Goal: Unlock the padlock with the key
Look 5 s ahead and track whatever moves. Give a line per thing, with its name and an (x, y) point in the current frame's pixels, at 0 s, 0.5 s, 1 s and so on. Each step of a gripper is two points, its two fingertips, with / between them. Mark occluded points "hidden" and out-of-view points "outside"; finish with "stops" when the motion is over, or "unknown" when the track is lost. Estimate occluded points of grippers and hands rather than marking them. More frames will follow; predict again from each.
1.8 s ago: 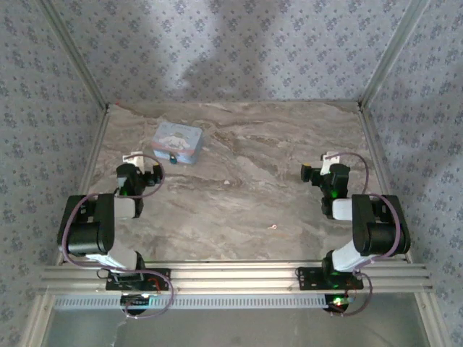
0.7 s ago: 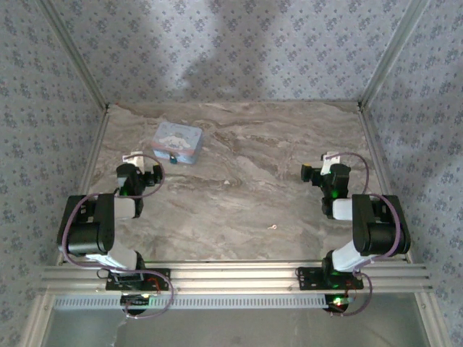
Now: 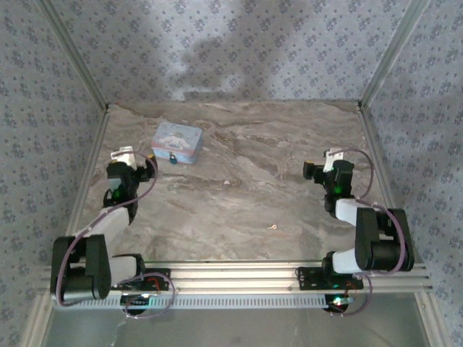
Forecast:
small silver key: (272, 227) (272, 227) (272, 227) (272, 227) (272, 227) (271, 221) (267, 205) (263, 174) (259, 155) (258, 154) (255, 153)
robot's left gripper: (124, 160)/(149, 156) (131, 163)/(151, 151) (169, 171)/(187, 161) (180, 165)/(198, 156) (180, 166)/(198, 156) (180, 164)/(198, 155) (180, 158)/(198, 149) (220, 143)/(234, 141) (244, 147)/(256, 149) (251, 147)/(260, 148) (252, 148)/(259, 150)
robot's right gripper: (310, 162)/(334, 163) (301, 154)/(325, 158) (270, 195)/(289, 194) (269, 222)/(281, 219) (272, 227)/(278, 225) (274, 227)/(275, 227) (271, 219)/(271, 219) (265, 170)/(265, 170) (262, 153)/(262, 153) (257, 156)/(257, 156) (256, 157)/(256, 157)

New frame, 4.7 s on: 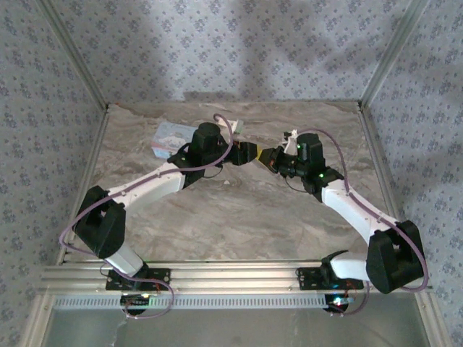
light blue tin box: (177, 143) (177, 143) (177, 143) (177, 143) (177, 143) (177, 143) (177, 143) (177, 143) (177, 143) (179, 144) (193, 148)
small teal padlock: hidden hidden hidden hidden hidden hidden hidden hidden (173, 159) (175, 159) (189, 164)
small silver key: (258, 154) (253, 153) (247, 152) (247, 153) (248, 155) (247, 156) (246, 157) (249, 161) (256, 164) (259, 164) (265, 165)
robot's left gripper: (251, 147)/(259, 148) (253, 148)/(257, 149) (250, 145)/(250, 145) (248, 146)/(248, 146) (250, 150)/(250, 150) (250, 150)/(250, 150) (249, 149)/(249, 149) (215, 135)/(230, 138) (184, 139)/(204, 139) (188, 142)/(207, 144) (205, 146)/(222, 150)
robot's right gripper: (257, 156)/(257, 156) (256, 157)/(256, 157) (269, 154)/(272, 156) (259, 153)/(263, 151) (248, 158)/(251, 155) (246, 159)/(248, 157) (246, 159)/(246, 159) (252, 164)/(252, 164) (259, 166)/(259, 166) (261, 166)/(261, 166) (267, 165)/(267, 165)

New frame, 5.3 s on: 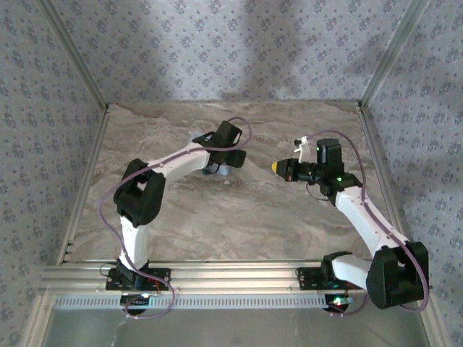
light blue tin box: (211, 153) (220, 159) (221, 160) (221, 160) (221, 160) (222, 159) (223, 158) (224, 158) (225, 158) stops
small teal padlock: (206, 170) (214, 175) (216, 176) (216, 176) (216, 176) hidden hidden hidden hidden hidden hidden
small silver key: (271, 165) (273, 166) (255, 164) (235, 157) (231, 156) (231, 156) (231, 156) (231, 156) (235, 160) (241, 167) (247, 173)
robot's left gripper: (223, 153)/(239, 158) (234, 161)/(251, 167) (199, 155)/(218, 158) (186, 180)/(203, 182) (201, 180)/(214, 182) (209, 176)/(222, 178) (213, 174)/(222, 176) (217, 175)/(222, 176) (218, 176)/(222, 177) (222, 178)/(225, 178) (224, 179)/(228, 179)
robot's right gripper: (273, 166)/(273, 166) (276, 168)/(276, 168) (258, 171)/(258, 171) (236, 159)/(236, 159) (234, 160)/(234, 160) (234, 161)/(234, 161) (234, 160)/(234, 160) (234, 160)/(234, 160) (235, 160)/(235, 160) (247, 153)/(247, 153) (252, 179)/(252, 179)

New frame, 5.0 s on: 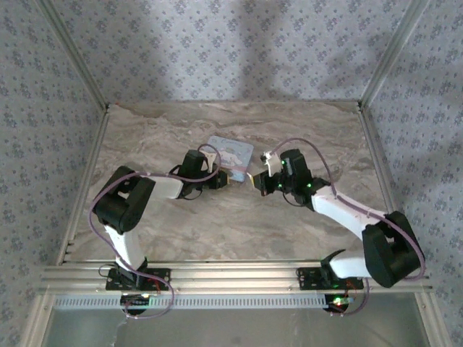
small silver key: (247, 173) (244, 179) (241, 184) (238, 187) (237, 184) (236, 182) stops
robot's left gripper: (224, 179)/(227, 179) (226, 176)/(229, 176) (229, 177)/(232, 177) (230, 179)/(233, 177) (230, 179)/(233, 177) (230, 179)/(234, 177) (231, 178)/(234, 177) (231, 178)/(234, 177) (231, 178)/(234, 176) (231, 175)/(234, 174) (232, 174)/(235, 173)
robot's right gripper: (252, 179)/(252, 179) (250, 194)/(250, 194) (244, 195)/(244, 195) (241, 191)/(241, 191) (240, 187)/(240, 187) (239, 185)/(239, 185) (239, 184)/(239, 184) (239, 183)/(239, 183) (238, 182)/(238, 182) (236, 178)/(236, 178) (237, 176)/(237, 176)

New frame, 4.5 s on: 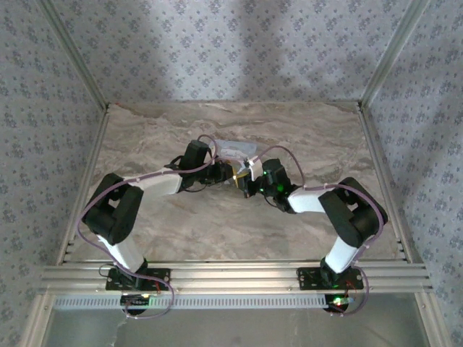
robot's left gripper: (231, 175)/(234, 174) (232, 174)/(235, 173) (232, 177)/(239, 174) (218, 178)/(227, 173) (223, 184)/(228, 177) (227, 184)/(231, 178) (229, 184)/(232, 179) (231, 181)/(232, 179) stops
robot's right gripper: (236, 178)/(236, 178) (237, 176)/(237, 176) (238, 177)/(238, 177) (240, 184)/(240, 184) (237, 186)/(237, 186) (236, 185)/(236, 185) (235, 185)/(235, 185) (235, 184)/(235, 184) (244, 179)/(251, 179) (247, 187)/(258, 173) (242, 198)/(247, 183)

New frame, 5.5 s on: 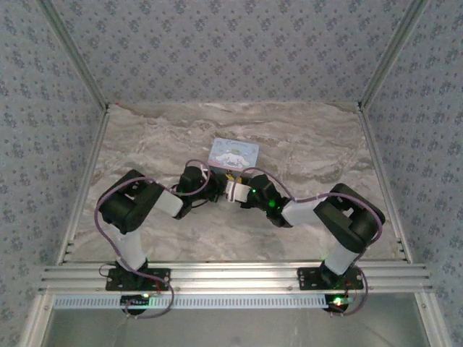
robot's left gripper: (232, 181)/(232, 180) (232, 181)/(232, 180) (232, 180)/(232, 179) (232, 179)/(232, 179) (233, 179)/(233, 179) (231, 184)/(234, 177) (212, 176)/(219, 166) (190, 152)/(202, 142) (212, 157)/(223, 152) (214, 160)/(222, 157) (213, 167)/(221, 164)
robot's right gripper: (235, 189)/(238, 180) (235, 186)/(237, 182) (236, 183)/(236, 183) (236, 182)/(236, 182) (236, 183)/(236, 183) (235, 184)/(235, 184) (238, 184)/(238, 184) (239, 187)/(239, 187) (240, 187)/(242, 187) (249, 181)/(255, 182) (246, 166)/(253, 167)

